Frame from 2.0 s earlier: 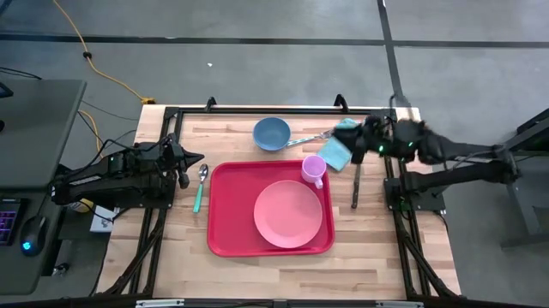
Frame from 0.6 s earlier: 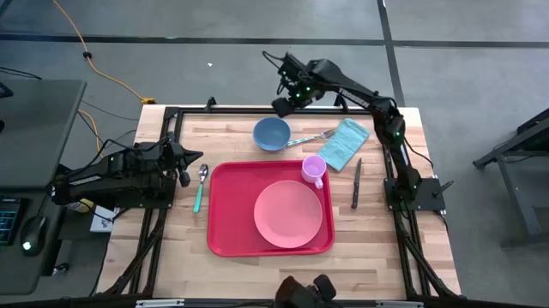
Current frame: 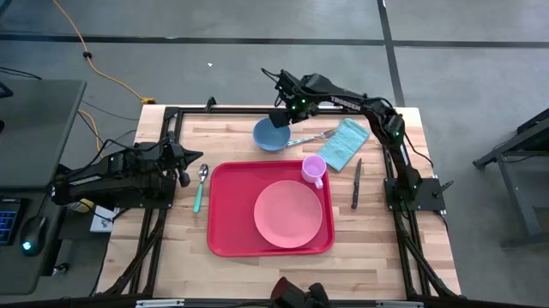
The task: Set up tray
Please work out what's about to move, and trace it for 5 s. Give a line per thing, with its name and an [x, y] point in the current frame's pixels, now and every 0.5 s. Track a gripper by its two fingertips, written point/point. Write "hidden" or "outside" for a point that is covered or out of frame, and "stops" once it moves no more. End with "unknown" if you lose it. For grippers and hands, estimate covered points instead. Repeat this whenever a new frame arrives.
blue bowl: [272, 134] [272, 134] [272, 134] [271, 140] [261, 123] [255, 114] [271, 143] [289, 180] [286, 201] [284, 222] [288, 208]
robot's right gripper: [282, 126]/[291, 123] [284, 133]/[293, 130] [283, 135]/[290, 134] [286, 134]/[286, 134] [280, 129]/[280, 129] [265, 97]/[265, 97] [280, 113]/[280, 113] [304, 167]/[304, 167] [304, 186]/[304, 186] [301, 207]/[301, 207] [306, 198]/[306, 198]

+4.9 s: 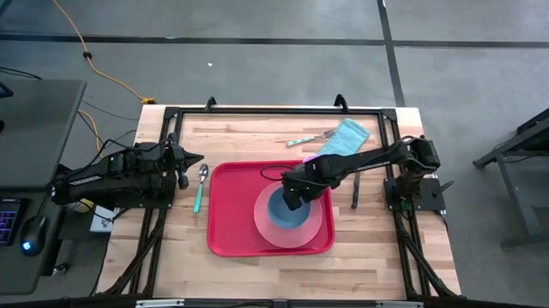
robot's right gripper: [306, 197]/[306, 197] [304, 202]/[304, 202] [309, 203]/[309, 203] [306, 205]/[313, 202] [304, 193]/[313, 190] [332, 142]/[341, 140] [358, 123]/[368, 123] [355, 137]/[366, 138] [345, 151]/[355, 156] [342, 154]/[355, 159] [340, 151]/[353, 158]

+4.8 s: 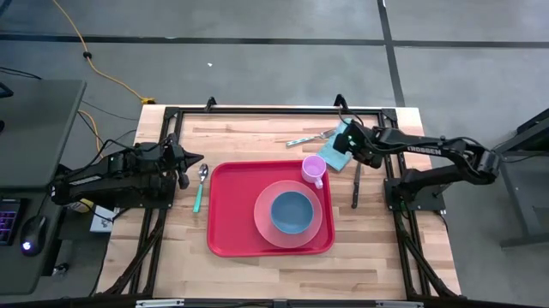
light blue cloth napkin: [343, 144] [343, 144] [343, 144] [342, 143] [341, 143] [341, 143] [341, 143] [341, 143] [340, 141] [341, 137] [341, 133]
robot's right gripper: [341, 151]/[354, 157] [339, 156]/[352, 164] [336, 154]/[347, 163] [332, 153]/[344, 162] [333, 155]/[343, 162] [336, 158]/[342, 162] [339, 160]/[342, 162] [340, 162]/[340, 162] [340, 156]/[340, 156] [343, 145]/[343, 145] [346, 127]/[346, 127]

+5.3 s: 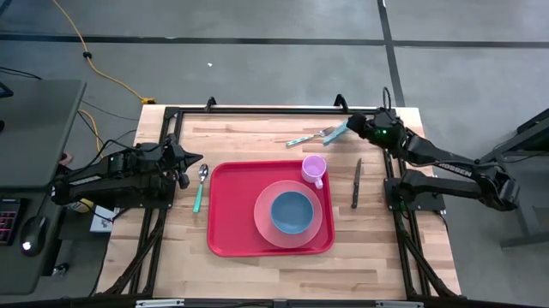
robot's right gripper: [347, 118]/[347, 118] [345, 112]/[345, 112] [336, 118]/[336, 118] [347, 116]/[347, 116] [361, 118]/[361, 118] [358, 123]/[358, 123] [349, 131]/[350, 130] [335, 127]/[342, 119] [334, 133]/[342, 125] [331, 136]/[338, 129] [328, 139]/[334, 132]

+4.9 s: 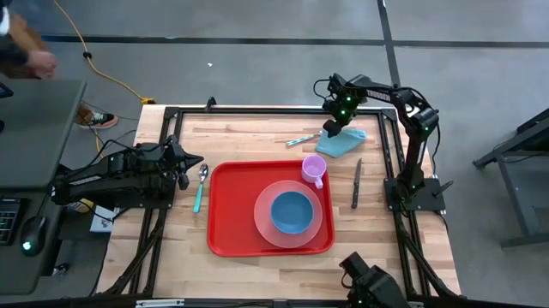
light blue cloth napkin: [340, 140] [345, 149] [347, 152] [342, 142] [332, 115] [311, 99] [280, 115] [256, 143] [249, 132] stops
robot's left gripper: [202, 157]/[203, 159] [202, 157]/[203, 159] [202, 157]/[203, 159] [202, 157]/[203, 159] [202, 157]/[203, 158] [202, 157]/[203, 158] [202, 157]/[203, 158] [202, 156]/[203, 158] [211, 149]/[211, 150] [220, 141]/[221, 148] [227, 134]/[230, 147]
robot's right gripper: [328, 138]/[335, 131] [333, 146]/[339, 140] [339, 149]/[340, 148] [337, 133]/[337, 133] [330, 105]/[330, 105] [309, 90]/[309, 90] [284, 104]/[284, 104] [260, 129]/[260, 129] [249, 124]/[249, 124] [246, 119]/[246, 119] [246, 118]/[246, 118]

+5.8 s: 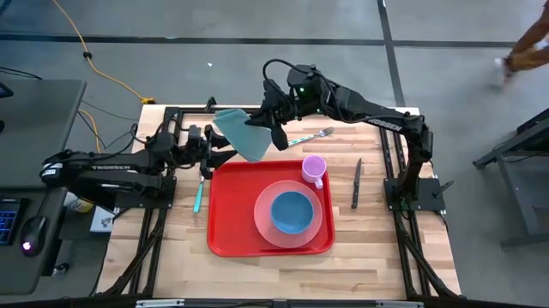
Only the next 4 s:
light blue cloth napkin: [243, 134] [241, 132] [238, 129] [238, 132] [235, 133] [226, 138] [222, 151] [233, 177] [233, 208]
robot's left gripper: [237, 139]/[237, 152] [242, 139]/[242, 151] [241, 139]/[241, 140] [239, 142]/[239, 143] [237, 144]/[238, 145] [231, 153]/[231, 154] [213, 156]/[212, 157] [217, 167]/[216, 167] [234, 196]/[233, 196]
robot's right gripper: [245, 123]/[245, 123] [243, 120]/[243, 120] [243, 120]/[243, 120] [244, 119]/[244, 119] [244, 103]/[244, 102] [254, 100]/[255, 88] [273, 78]/[275, 66] [294, 68]/[297, 57] [296, 74]/[299, 63]

